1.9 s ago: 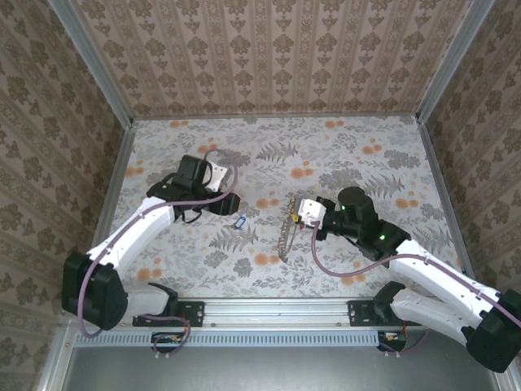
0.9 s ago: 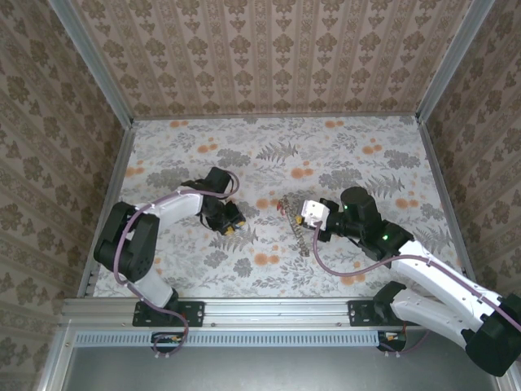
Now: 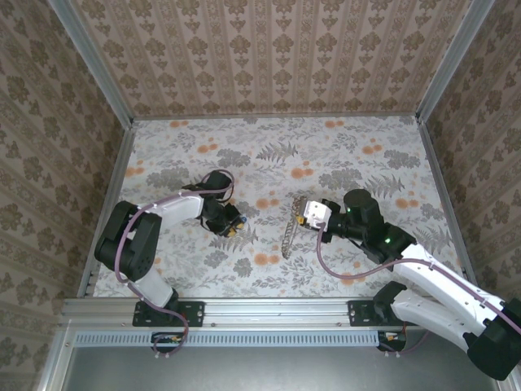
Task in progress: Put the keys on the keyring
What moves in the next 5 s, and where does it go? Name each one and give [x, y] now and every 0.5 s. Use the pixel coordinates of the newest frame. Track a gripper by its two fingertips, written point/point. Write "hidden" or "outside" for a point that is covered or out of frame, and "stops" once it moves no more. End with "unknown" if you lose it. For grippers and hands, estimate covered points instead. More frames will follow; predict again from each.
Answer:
large metal keyring with small rings: [292, 227] [290, 231] [291, 232] [284, 242] [278, 250] [274, 249] [271, 250] [271, 249] [270, 247] [271, 245] [273, 242]
key with blue tag: [240, 222] [240, 222] hidden hidden [263, 226] stops
robot's left gripper: [235, 231]/[240, 227] [234, 230]/[234, 230] [234, 214]/[234, 214] [247, 211]/[247, 211] [260, 224]/[260, 224] [266, 231]/[266, 231] [267, 231]/[267, 231] [268, 229]/[268, 229] [267, 231]/[267, 232] stops
robot's right gripper: [297, 216]/[297, 216] [297, 216]/[298, 216] [295, 220]/[295, 219] [287, 235]/[287, 235] [279, 238]/[279, 238] [275, 236]/[275, 236] [275, 236]/[275, 236] [274, 236]/[274, 235] [273, 234]/[273, 233] [273, 230]/[273, 229] [273, 227]/[273, 227]

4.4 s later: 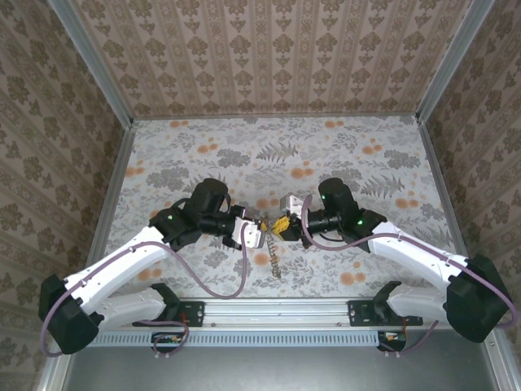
large metal keyring with small rings: [271, 245] [273, 242] [273, 242] [272, 240] [273, 239] [273, 239] [274, 241] [271, 240] [269, 240] [269, 240] [265, 233]
robot's left gripper: [265, 232]/[265, 232] [264, 232]/[264, 232] [266, 223]/[264, 236] [269, 222]/[270, 229] [271, 224]/[271, 224] [269, 223]/[269, 223] [271, 230]/[271, 230] [271, 232]/[271, 232] [267, 227]/[267, 227] [263, 218]/[264, 228] [266, 214]/[267, 218]
robot's right gripper: [273, 231]/[273, 230] [273, 228]/[273, 227] [275, 227]/[275, 227] [275, 225]/[275, 225] [276, 224]/[276, 224] [279, 231]/[280, 223] [277, 235]/[277, 229] [274, 234]/[274, 232] [270, 228]/[270, 227] [270, 226]/[270, 226] [268, 218]/[268, 218]

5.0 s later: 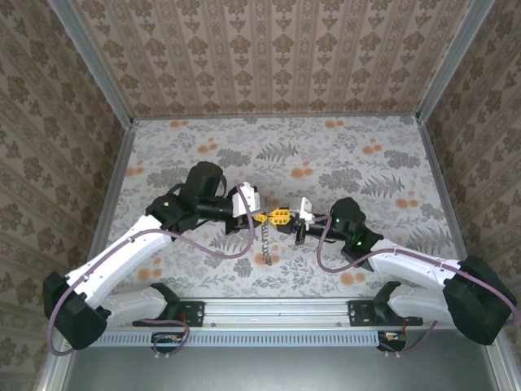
large metal keyring with small rings: [265, 233] [260, 235] [256, 240] [258, 240] [263, 238] [258, 234] [256, 235] [251, 240] [249, 239] [251, 235] [258, 228]
key with blue tag: [265, 218] [263, 220] hidden hidden hidden [259, 216] [258, 218] hidden hidden hidden [252, 216]
robot's left gripper: [266, 214]/[267, 218] [261, 221]/[261, 221] [258, 227]/[258, 227] [258, 227]/[258, 227] [257, 218]/[258, 227] [261, 213]/[261, 219] [255, 220]/[255, 220] [254, 228]/[254, 228] [254, 226]/[254, 226] [253, 219]/[253, 222] [252, 214]/[253, 223]
robot's right gripper: [268, 218]/[268, 218] [268, 223]/[270, 216] [267, 229]/[268, 221] [262, 226]/[262, 225] [265, 225]/[265, 225] [264, 215]/[264, 215] [262, 224]/[264, 216] [261, 231]/[262, 223] [257, 227]/[258, 223] [256, 220]/[256, 220] [257, 213]/[257, 213]

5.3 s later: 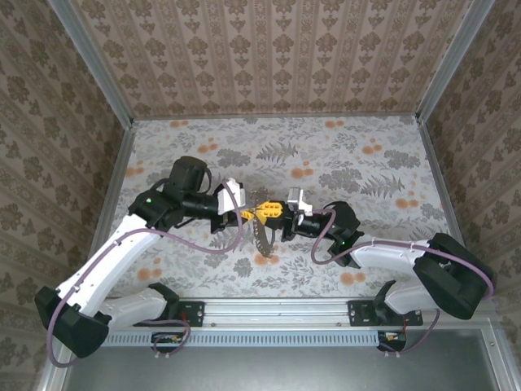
large metal keyring with small rings: [262, 223] [254, 228] [253, 229] [250, 230] [247, 230] [249, 231] [250, 236] [252, 241] [251, 240] stops
key with blue tag: [253, 213] [249, 215] [248, 213] [248, 212] [247, 212] [247, 215] hidden hidden hidden [245, 221] [246, 219]
robot's left gripper: [253, 214]/[253, 216] [248, 215]/[249, 223] [248, 208]/[250, 221] [245, 203]/[247, 216] [246, 208]/[248, 216] [247, 214]/[247, 214] [246, 224]/[246, 224] [247, 228]/[247, 228] [247, 227]/[247, 230] [239, 215]/[239, 223] [244, 219]/[244, 222]
robot's right gripper: [256, 211]/[257, 210] [255, 211]/[255, 211] [254, 212]/[254, 211] [253, 211]/[253, 211] [251, 212]/[251, 211] [250, 214]/[251, 214] [252, 233]/[252, 224] [250, 234]/[250, 226] [248, 231]/[248, 231] [250, 226]/[250, 226] [248, 223]/[248, 222]

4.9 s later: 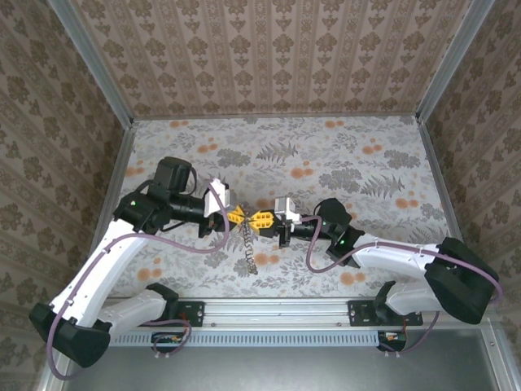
large metal keyring with small rings: [248, 239] [246, 233] [250, 235] [247, 232] [245, 228] [248, 231] [252, 233] [250, 231] [254, 233] [262, 236] [263, 236]
key with blue tag: [246, 219] [244, 219] [244, 219] [246, 218] [248, 216] [250, 216] [250, 216] [251, 217] [254, 220] [258, 223] [257, 224]
robot's left gripper: [244, 218]/[244, 222] [243, 223]/[243, 230] [242, 216]/[242, 227] [243, 219]/[243, 220] [245, 213]/[245, 213] [248, 215]/[248, 215] [249, 217]/[249, 217] [249, 216]/[249, 216] [244, 219]/[245, 231] [250, 228]/[251, 241] [258, 220]/[259, 235]
robot's right gripper: [249, 223]/[249, 222] [247, 219]/[247, 218] [247, 220]/[247, 219] [247, 222]/[247, 221] [252, 227]/[254, 216] [252, 222]/[255, 211] [252, 219]/[255, 208] [252, 218]/[252, 217] [258, 221]/[258, 221] stops

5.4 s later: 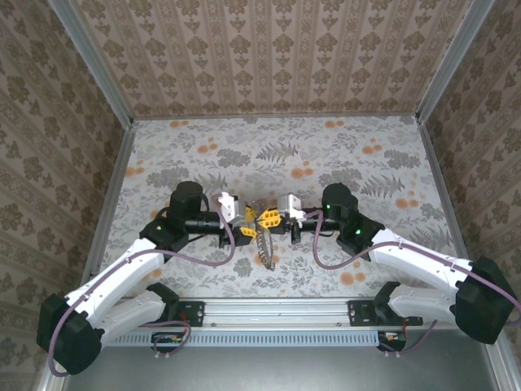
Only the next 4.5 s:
large metal keyring with small rings: [263, 235] [258, 238] [260, 239] [261, 241] [262, 244] [259, 246] [254, 238] [247, 222] [257, 209] [302, 208]
robot's left gripper: [259, 220]/[260, 233] [257, 226]/[258, 234] [258, 226]/[258, 240] [258, 230]/[259, 235] [251, 231]/[251, 231] [247, 230]/[247, 230] [249, 216]/[249, 216] [243, 190]/[243, 190] [255, 175]/[255, 175] [304, 179]/[304, 179]
robot's right gripper: [259, 221]/[259, 221] [258, 221]/[258, 220] [257, 224]/[257, 223] [257, 226]/[257, 225] [261, 228]/[261, 228] [256, 228]/[256, 227] [259, 234]/[260, 226] [294, 222]/[309, 198] [316, 212]/[343, 191] [353, 198]/[388, 193]

